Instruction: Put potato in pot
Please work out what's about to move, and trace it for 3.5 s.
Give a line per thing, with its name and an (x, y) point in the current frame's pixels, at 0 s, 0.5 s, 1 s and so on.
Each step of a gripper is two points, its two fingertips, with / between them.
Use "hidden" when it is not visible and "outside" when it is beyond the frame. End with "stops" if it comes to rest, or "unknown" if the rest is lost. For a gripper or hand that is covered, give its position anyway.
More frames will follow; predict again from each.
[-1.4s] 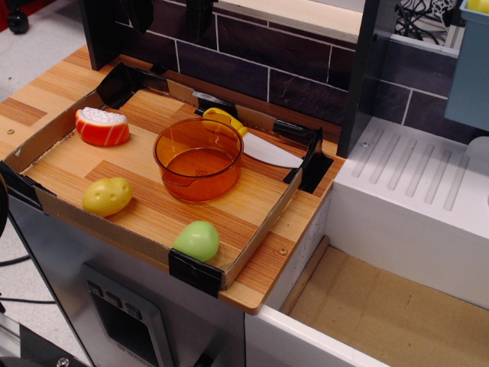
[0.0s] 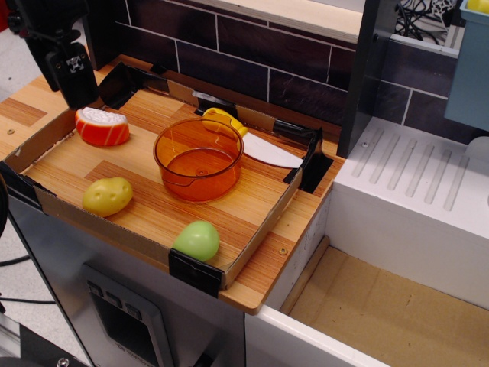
yellow toy potato: (108, 196) (108, 196) (108, 196) (108, 196) (107, 169) (132, 145) (176, 150) (205, 150)
black robot gripper: (55, 89)/(83, 106) (60, 121)/(88, 141) (74, 157)/(103, 181) (91, 181)/(118, 206) (96, 161)/(123, 184) (119, 132)/(149, 153) (158, 128)/(191, 150) (188, 125)/(224, 147)

